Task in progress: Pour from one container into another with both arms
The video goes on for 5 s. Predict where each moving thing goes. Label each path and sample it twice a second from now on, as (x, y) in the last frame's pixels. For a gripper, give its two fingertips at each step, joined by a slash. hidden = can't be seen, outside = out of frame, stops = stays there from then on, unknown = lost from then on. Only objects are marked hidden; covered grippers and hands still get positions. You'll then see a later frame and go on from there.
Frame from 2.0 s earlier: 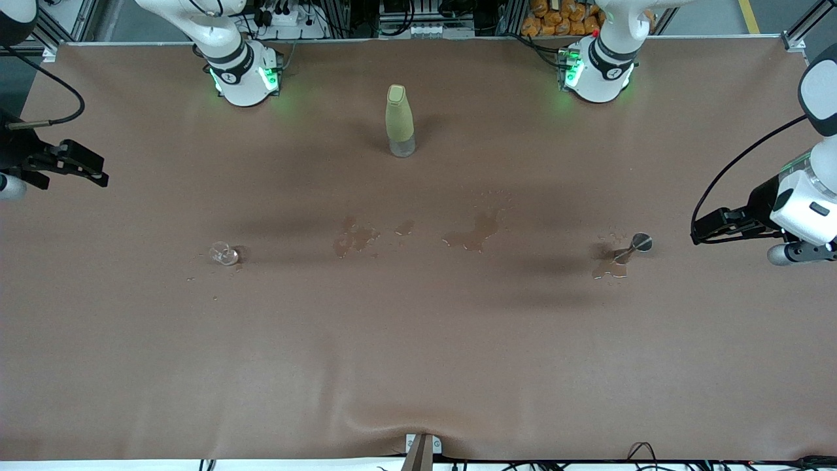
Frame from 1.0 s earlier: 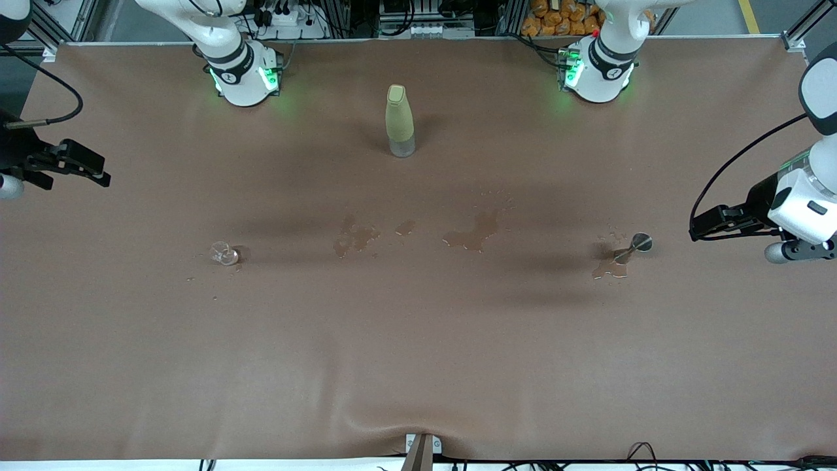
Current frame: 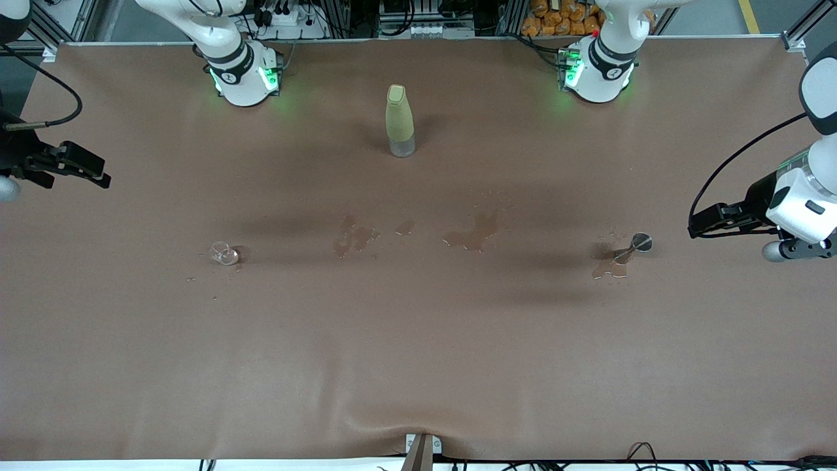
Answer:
robot's left gripper: (693, 234)/(738, 229) (693, 232)/(738, 227) (693, 232)/(738, 227) (694, 232)/(739, 227) (698, 229)/(746, 230) (701, 220)/(747, 231) (691, 211)/(725, 241) (697, 210)/(712, 251) (693, 214)/(695, 254) (671, 219)/(671, 255) (647, 227)/(649, 261)
robot's right gripper: (54, 184)/(107, 184) (54, 184)/(107, 184) (55, 183)/(107, 185) (55, 183)/(107, 185) (54, 183)/(106, 185) (47, 185)/(101, 183) (4, 192)/(61, 169) outside/(21, 153) outside/(11, 159) (47, 222)/(58, 178) (111, 242)/(119, 205)

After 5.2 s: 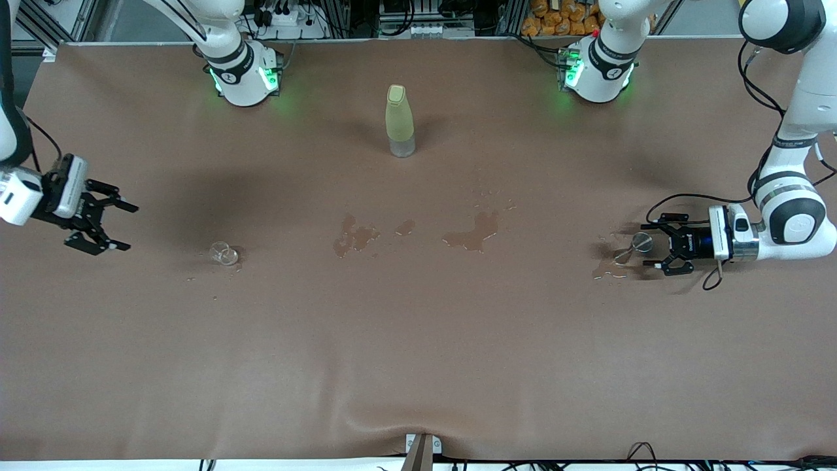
metal jigger: (633, 249) (633, 249) (633, 249) (633, 249) (633, 249) (632, 252) (625, 261) (622, 267) (611, 267) (600, 268) (576, 269)
robot's left gripper: (641, 229)/(644, 262) (631, 235)/(635, 267) (625, 239)/(630, 267) (624, 242)/(628, 264) (624, 248)/(626, 260) (626, 252)/(627, 260) (616, 262)/(617, 270) (613, 268)/(615, 277) (612, 268)/(613, 276) (611, 267)/(612, 276) (565, 270)/(566, 279)
robot's right gripper: (128, 247)/(135, 212) (166, 256)/(173, 225) (187, 260)/(195, 229) (201, 259)/(210, 228) (210, 261)/(221, 231) (214, 265)/(225, 235) (221, 267)/(232, 237) (230, 270)/(242, 240) (238, 270)/(247, 244) (245, 261)/(247, 255) (246, 263)/(247, 258)

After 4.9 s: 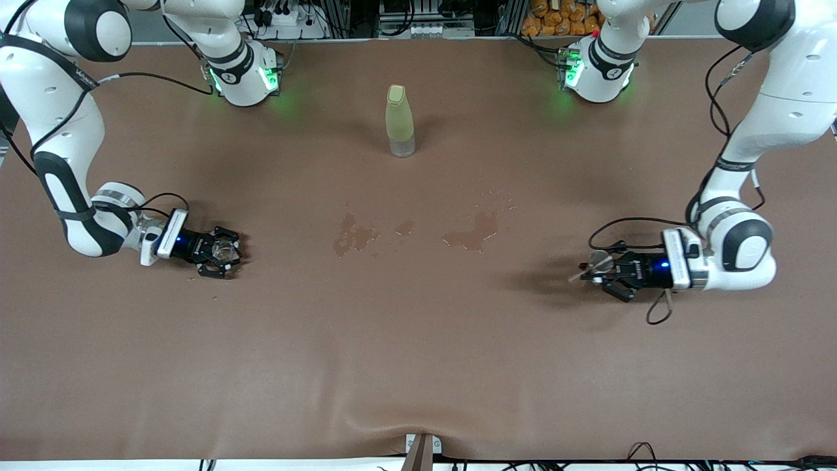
small clear glass cup: (225, 253) (219, 248) (210, 232) (213, 208) (249, 199) (302, 194) (335, 188) (351, 185) stops
metal jigger: (591, 268) (526, 272) (470, 271) (426, 272) (391, 264) (369, 249) (358, 238) (349, 229) (344, 223) (351, 230) (356, 232)
robot's left gripper: (579, 268)/(580, 277) (516, 272)/(516, 281) (459, 270)/(460, 278) (421, 274)/(422, 282) (385, 267)/(387, 275) (364, 248)/(364, 256) (350, 235)/(350, 243) (340, 225)/(340, 233) (339, 225)/(338, 233) (346, 232)/(345, 239) (351, 233)/(350, 240)
robot's right gripper: (245, 263)/(247, 258) (242, 261)/(244, 255) (241, 236)/(242, 230) (242, 209)/(242, 201) (285, 199)/(285, 192) (335, 195)/(335, 188) (372, 193)/(372, 186) (383, 189)/(383, 182) stops

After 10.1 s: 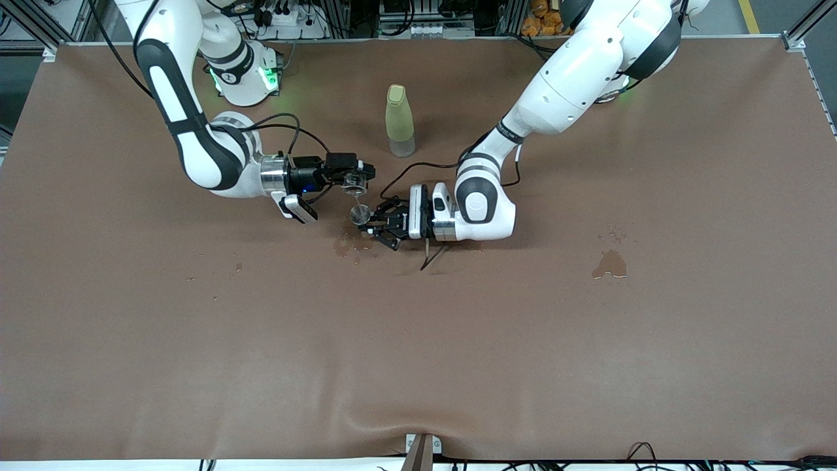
small clear glass cup: (354, 183) (354, 183) (354, 183) (349, 185) (336, 190) (284, 205) (227, 212) (215, 223) (203, 235) (211, 243) (222, 250)
metal jigger: (362, 222) (363, 221) (363, 219) (368, 225) (379, 235) (421, 246) (501, 243) (560, 238) (618, 234) (629, 231) (631, 228)
robot's left gripper: (358, 220)/(357, 227) (359, 219)/(358, 227) (358, 217)/(358, 224) (359, 217)/(359, 224) (373, 233)/(372, 241) (412, 246)/(413, 255) (500, 244)/(500, 253) (590, 237)/(590, 246) (613, 230)/(614, 239) (622, 226)/(623, 234) (621, 226)/(622, 233)
robot's right gripper: (384, 171)/(383, 168) (384, 171)/(383, 169) (383, 171)/(382, 170) (382, 169)/(380, 168) (368, 179)/(366, 174) (319, 204)/(319, 197) (255, 218)/(255, 211) (229, 230)/(230, 224) (226, 241)/(227, 236) (239, 251)/(240, 246) (246, 259)/(247, 253)

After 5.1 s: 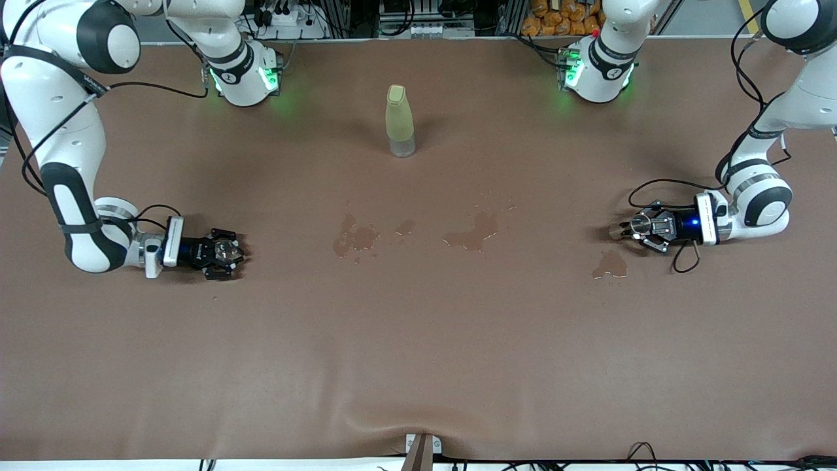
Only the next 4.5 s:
robot's left gripper: (621, 226)/(622, 234) (625, 230)/(626, 237) (625, 230)/(627, 237) (626, 227)/(627, 238) (629, 216)/(635, 249) (642, 214)/(645, 246) (694, 210)/(698, 244) (753, 213)/(749, 248) (763, 213)/(742, 241) (765, 232)/(732, 250)
robot's right gripper: (249, 259)/(249, 254) (252, 260)/(252, 255) (242, 275)/(246, 247) (211, 282)/(217, 250) (168, 278)/(175, 241) (116, 259)/(129, 220) (70, 216)/(96, 183) (55, 180)/(100, 159) (53, 164)/(106, 151) (46, 167)/(101, 158)

